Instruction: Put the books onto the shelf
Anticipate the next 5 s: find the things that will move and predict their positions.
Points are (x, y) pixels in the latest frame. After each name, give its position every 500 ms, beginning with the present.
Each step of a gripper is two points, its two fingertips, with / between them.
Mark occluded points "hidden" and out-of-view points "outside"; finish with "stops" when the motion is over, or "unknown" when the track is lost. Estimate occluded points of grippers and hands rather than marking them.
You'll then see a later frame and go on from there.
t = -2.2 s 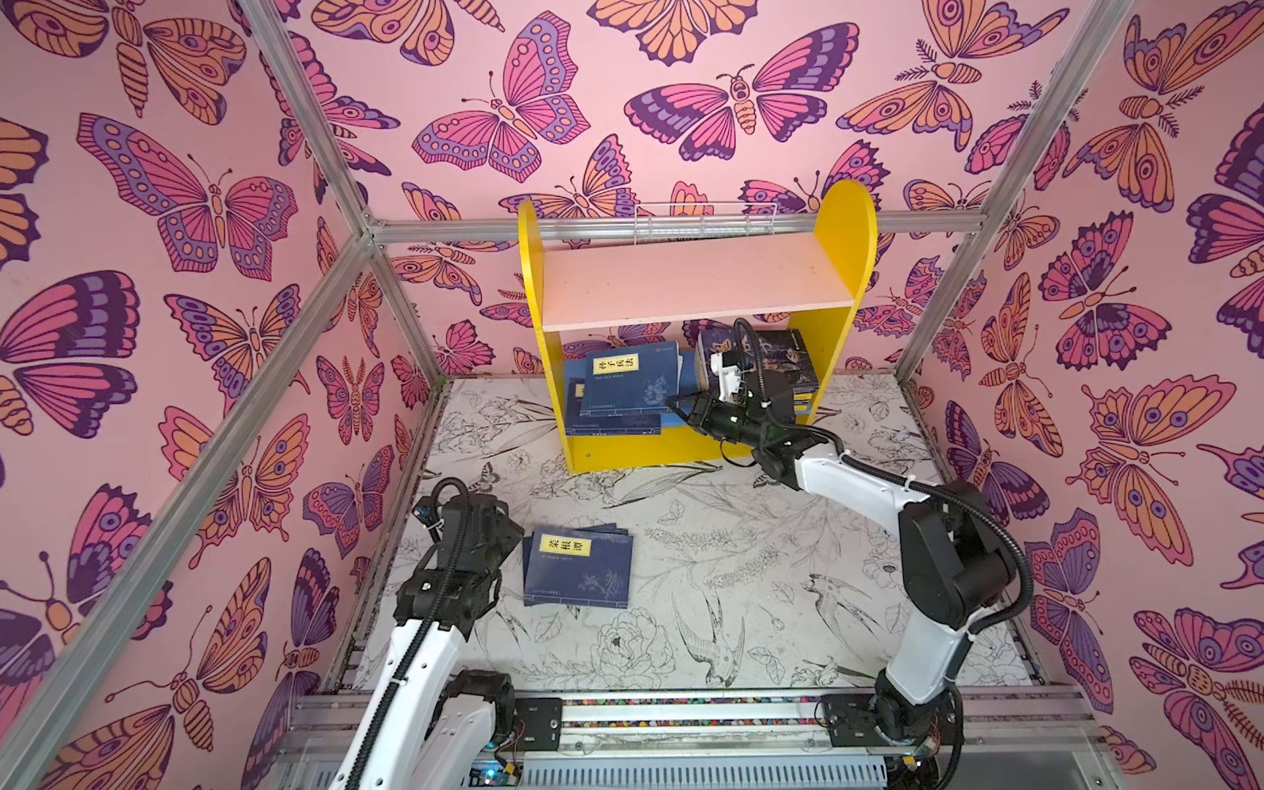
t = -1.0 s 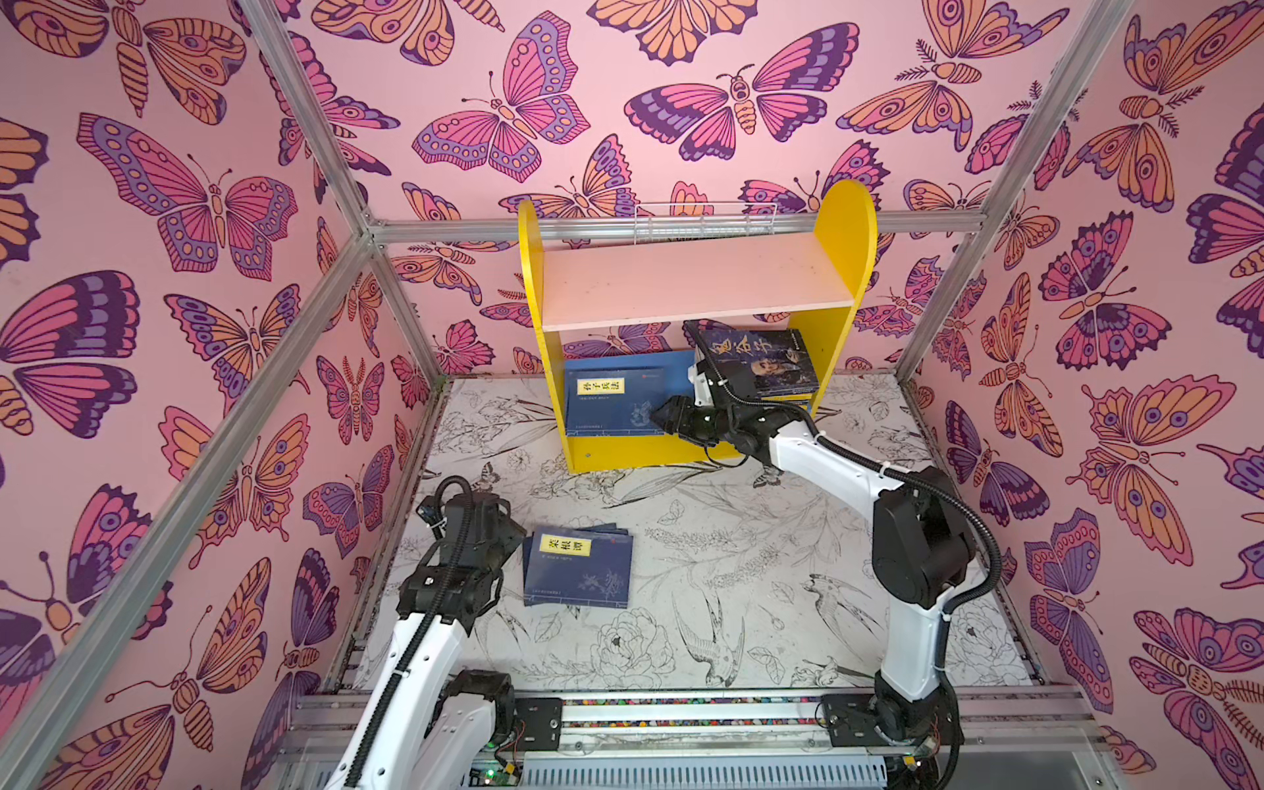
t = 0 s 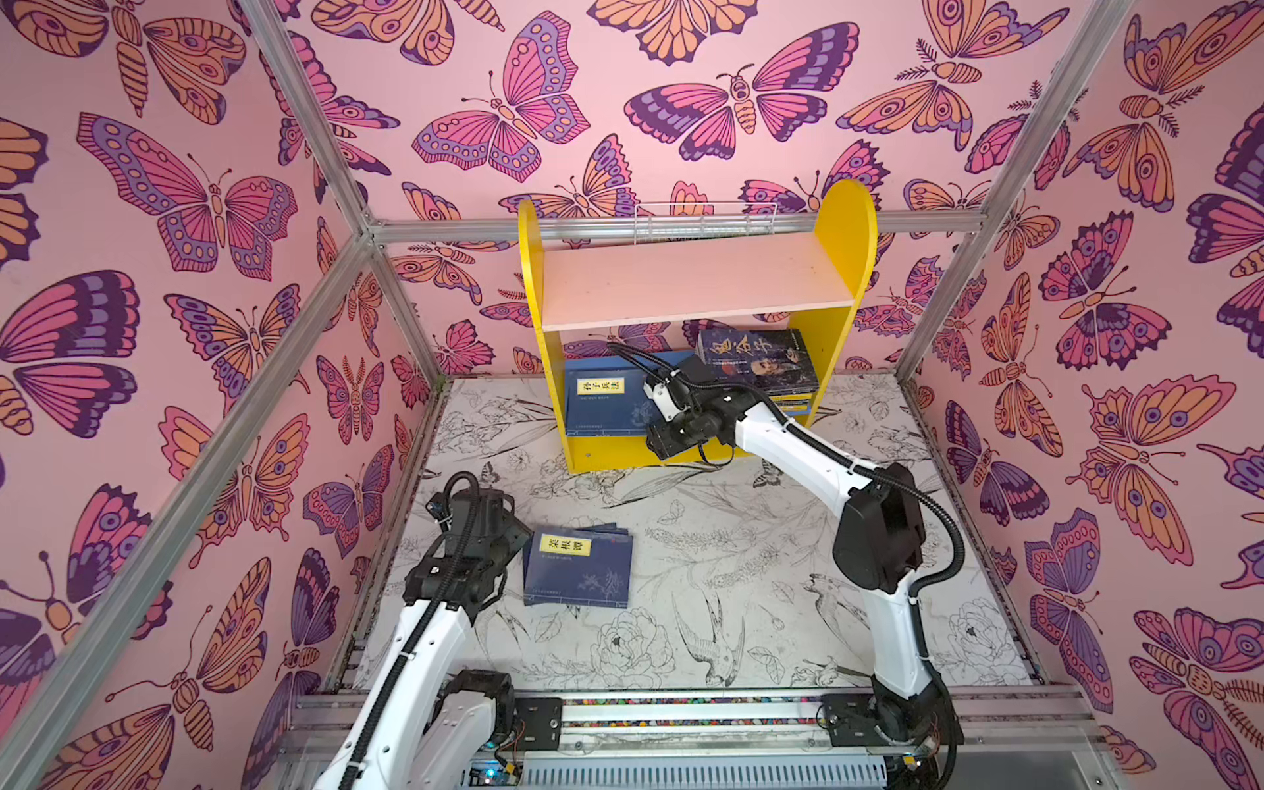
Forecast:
navy book with yellow label: (579, 569) (579, 569) (579, 569) (579, 569) (579, 569) (585, 560) (601, 534) (609, 502) (631, 482) (628, 454) (623, 445)
left gripper: (531, 529)/(525, 541) (531, 529)/(525, 541) (531, 529)/(525, 541) (537, 529)/(529, 542) (551, 537)/(539, 554) (558, 542)/(546, 560) (567, 525)/(557, 542) (581, 499)/(573, 512) (586, 482)/(578, 492) (577, 459)/(574, 469) (570, 453)/(571, 463)
right gripper: (646, 436)/(656, 452) (642, 430)/(652, 447) (640, 427)/(650, 444) (656, 441)/(667, 459) (644, 526)/(649, 541) (627, 546)/(630, 559) (630, 514)/(634, 523) (642, 487)/(646, 495) (658, 475)/(661, 483) (666, 464)/(670, 472) (669, 456)/(673, 464)

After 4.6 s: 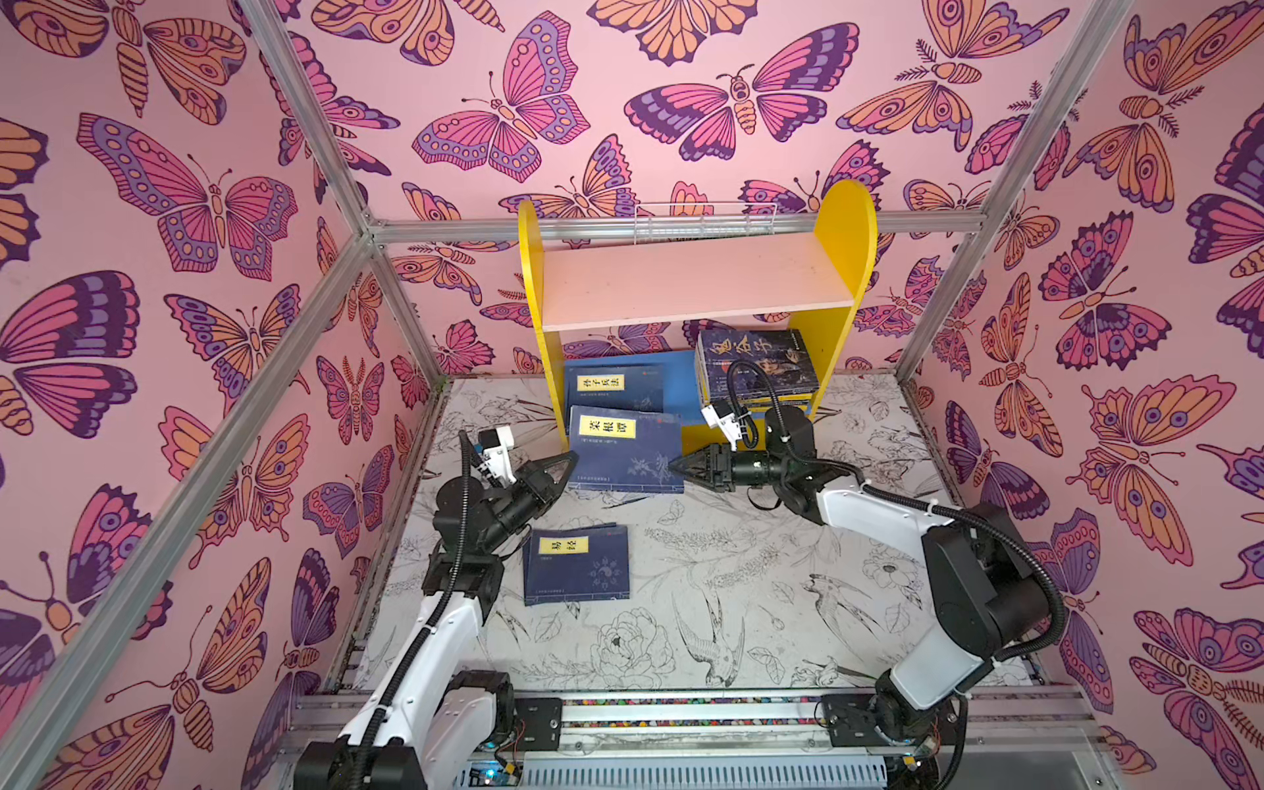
navy book with yellow label: (626, 448) (622, 444) (640, 397) (629, 392) (617, 392) stops
navy book with yellow label: (577, 563) (577, 563) (577, 563) (577, 563) (577, 563) (577, 563) (577, 563) (577, 563) (578, 561) (587, 552) (600, 531)
left gripper: (575, 454)/(573, 464) (569, 452)/(571, 462) (549, 470)/(551, 490) (542, 511)/(537, 526) (537, 535)/(529, 547) (537, 535)/(529, 547) (539, 537)/(531, 551) (549, 545)/(537, 559) (549, 551)/(539, 566) (554, 544)/(544, 560) (567, 531)/(557, 545)
right gripper: (668, 462)/(671, 470) (670, 454)/(673, 462) (683, 413)/(685, 421) (667, 403)/(669, 411) (653, 399)/(655, 407) (648, 401)/(652, 409) (654, 399)/(658, 409) (642, 472)/(650, 484) (632, 521)/(635, 533) (625, 536)/(627, 547) (632, 513)/(636, 521)

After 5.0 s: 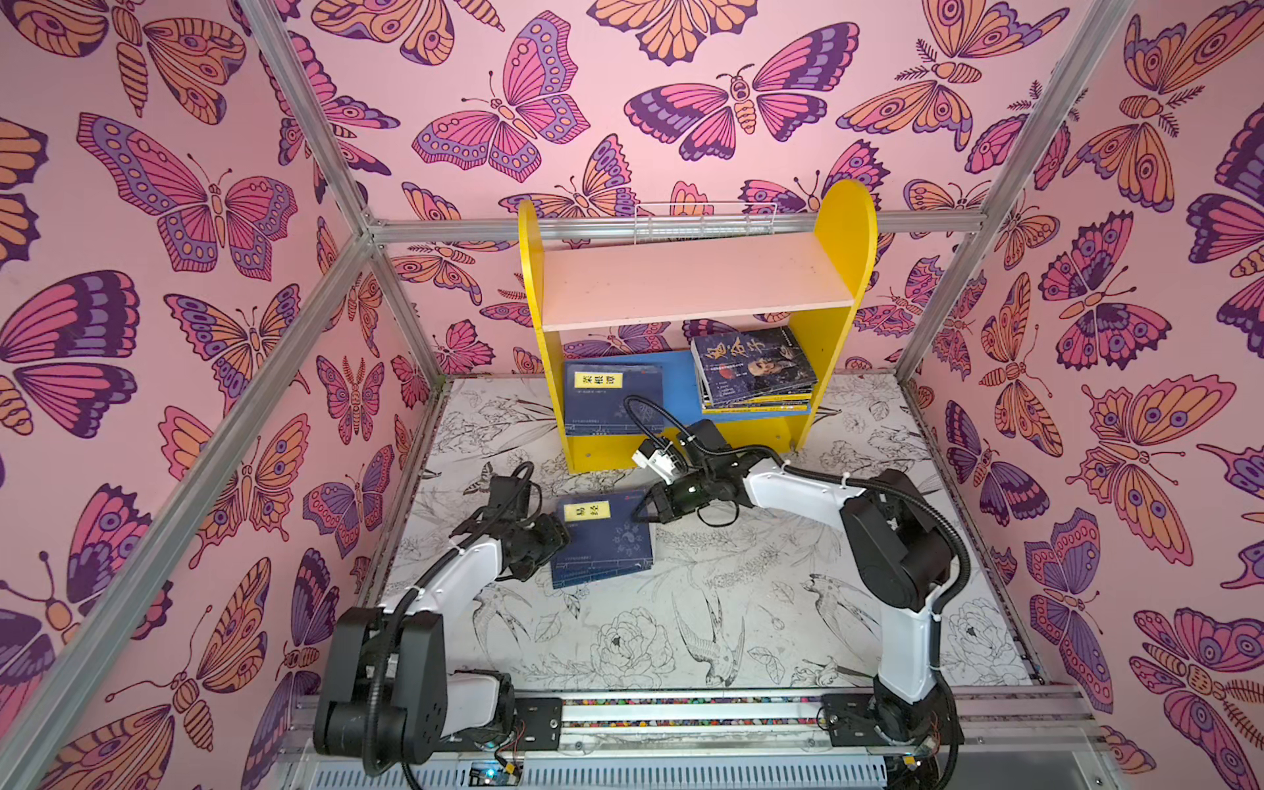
navy book with yellow label: (600, 531) (616, 496) (613, 471) (621, 462) (609, 434) (599, 420) (615, 384) stops
left gripper: (567, 531)/(557, 545) (582, 491)/(574, 505) (594, 479)/(588, 491) (586, 469)/(582, 478) (572, 448)/(572, 458) (565, 443)/(567, 453) (573, 451)/(572, 469) (545, 482)/(549, 505) (536, 494)/(542, 517) stops
right gripper: (632, 513)/(636, 521) (643, 484)/(647, 492) (639, 462)/(643, 470) (656, 457)/(660, 465) (664, 466)/(668, 474) (648, 458)/(652, 466) (656, 422)/(658, 430) (656, 412)/(658, 419) stops

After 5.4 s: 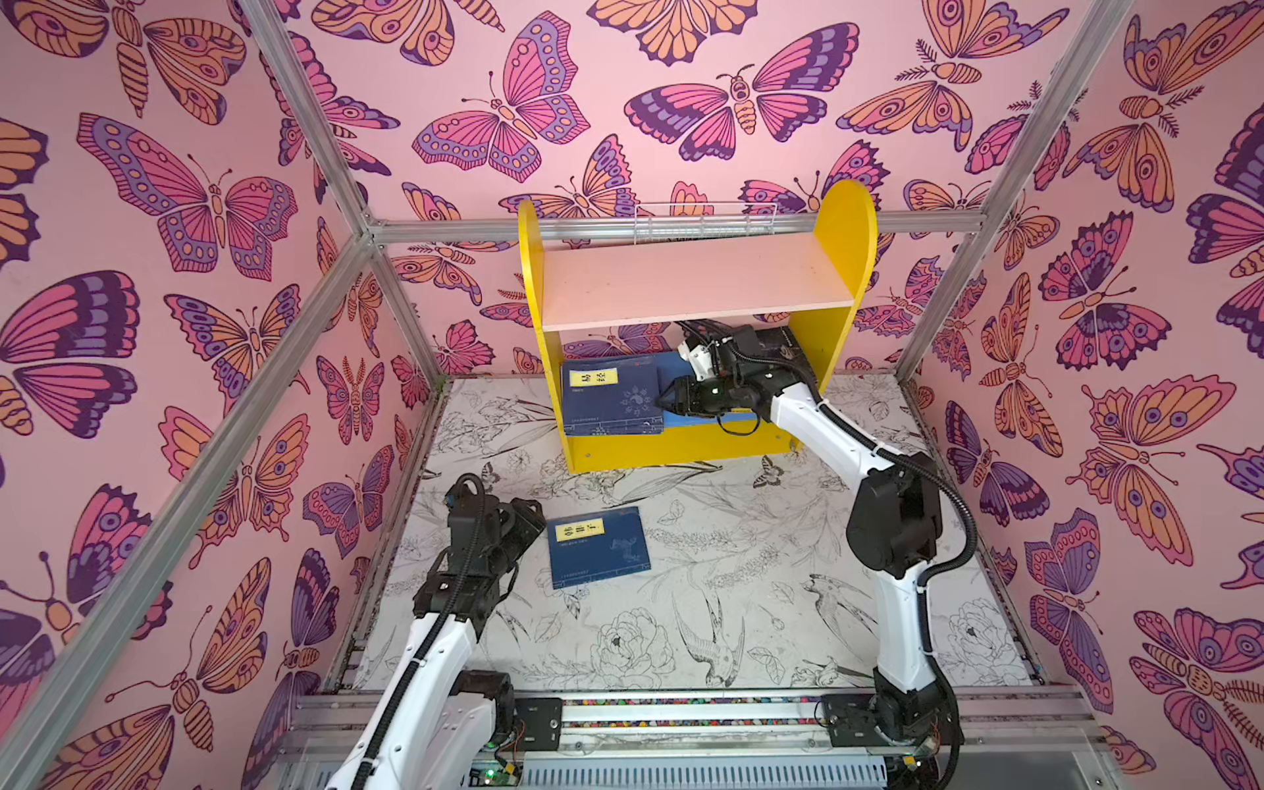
blue book with yellow label: (598, 547) (598, 547) (598, 547) (593, 542) (589, 537) (592, 524) (594, 521) (594, 523) (590, 491) (585, 450) (585, 439)
left gripper: (539, 502)/(545, 523) (545, 508)/(549, 529) (555, 532)/(551, 549) (559, 536)/(553, 554) (563, 541)/(555, 559) (568, 518)/(560, 534) (567, 512)/(561, 528) (564, 512)/(558, 529) (566, 500)/(561, 515) (570, 486)/(566, 498) (569, 472)/(567, 484)
right gripper: (654, 399)/(660, 409) (658, 436)/(666, 448) (639, 519)/(643, 535) (627, 510)/(633, 524) (614, 502)/(622, 513) (618, 493)/(625, 504) (618, 490)/(626, 500) (621, 488)/(628, 498) (621, 459)/(626, 469) (620, 423)/(624, 433) (622, 414)/(626, 423)

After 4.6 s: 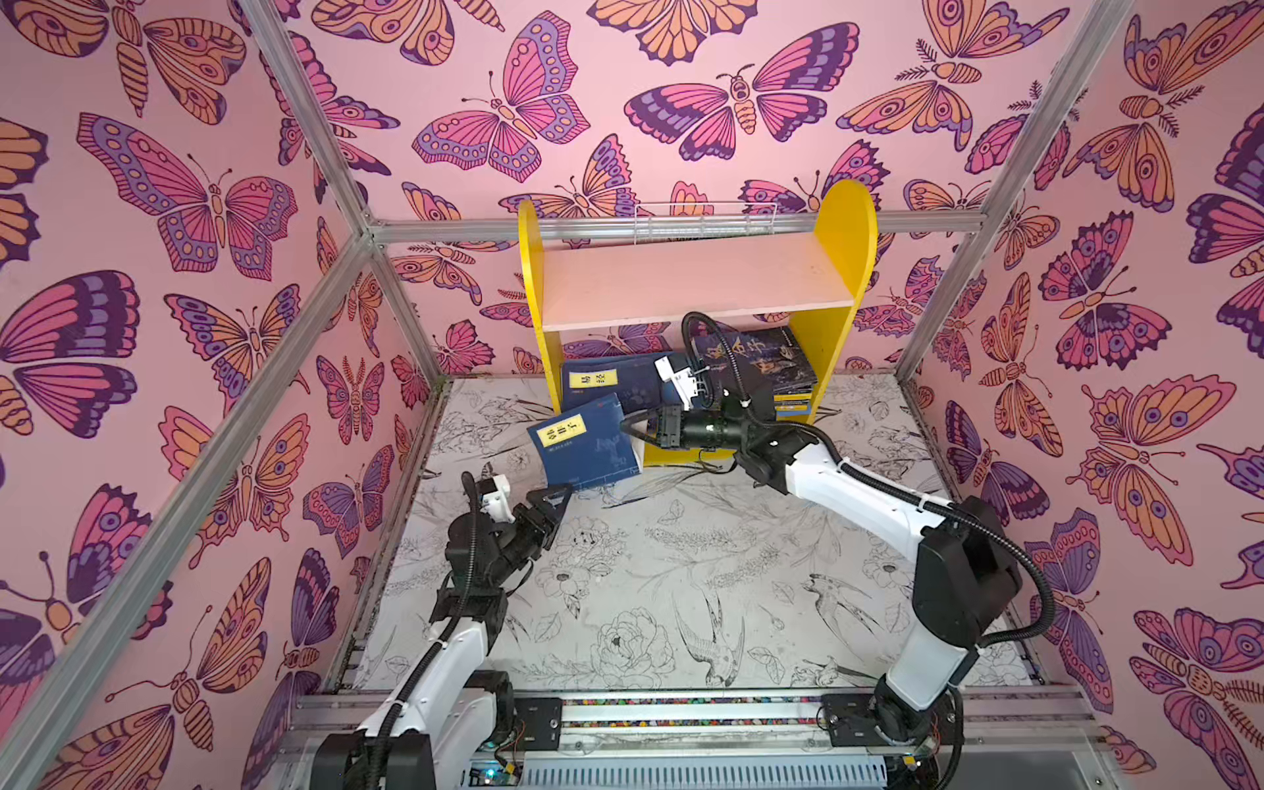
blue book with yellow label: (585, 444) (585, 438) (593, 436) (588, 432) (581, 425) (609, 393) (624, 378) (612, 381) stops
left gripper: (571, 484)/(567, 496) (569, 470)/(567, 482) (565, 464)/(563, 476) (559, 458)/(559, 470) (555, 454)/(555, 468) (560, 462)/(560, 478) (572, 473)/(571, 489) (599, 460)/(597, 478) (606, 436)/(606, 454) stops
right gripper: (620, 419)/(624, 429) (622, 413)/(626, 423) (636, 423)/(640, 431) (640, 438)/(642, 445) (625, 446)/(629, 454) (646, 416)/(650, 424) (657, 399)/(659, 407) (646, 401)/(648, 409) (646, 403)/(650, 411) (659, 407)/(666, 416) (650, 422)/(658, 435)

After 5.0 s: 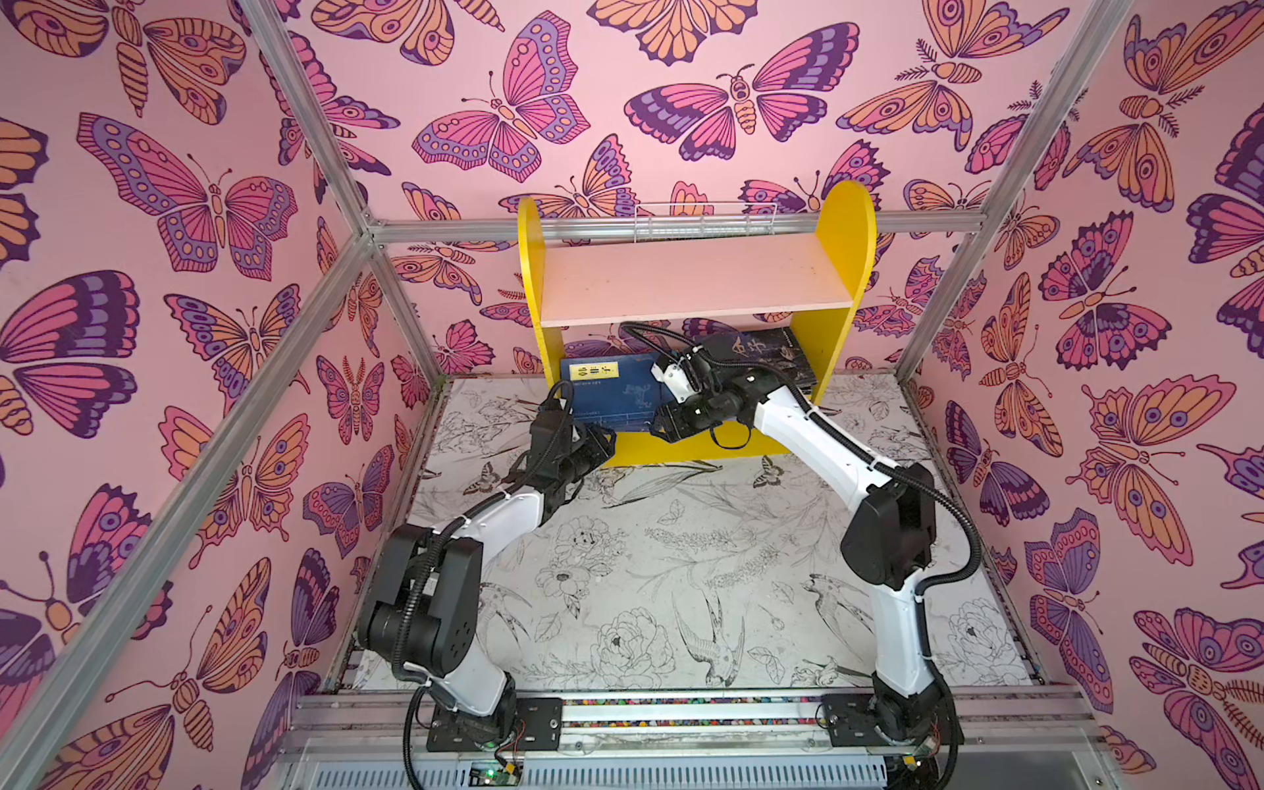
left gripper: (612, 433)/(612, 450) (609, 430)/(610, 448) (606, 428)/(609, 446) (605, 425)/(609, 443) (594, 420)/(602, 440) (572, 445)/(580, 465) (547, 488)/(555, 508) (545, 490)/(553, 510) (542, 490)/(551, 510) (522, 490)/(534, 506) (515, 476)/(531, 483)
right gripper: (650, 423)/(658, 436) (651, 423)/(661, 439) (649, 421)/(659, 439) (649, 418)/(659, 436) (660, 419)/(672, 439) (690, 410)/(700, 432) (709, 407)/(713, 427) (707, 399)/(711, 419) (710, 397)/(714, 418) (773, 428)/(777, 452) (818, 466)/(838, 464)

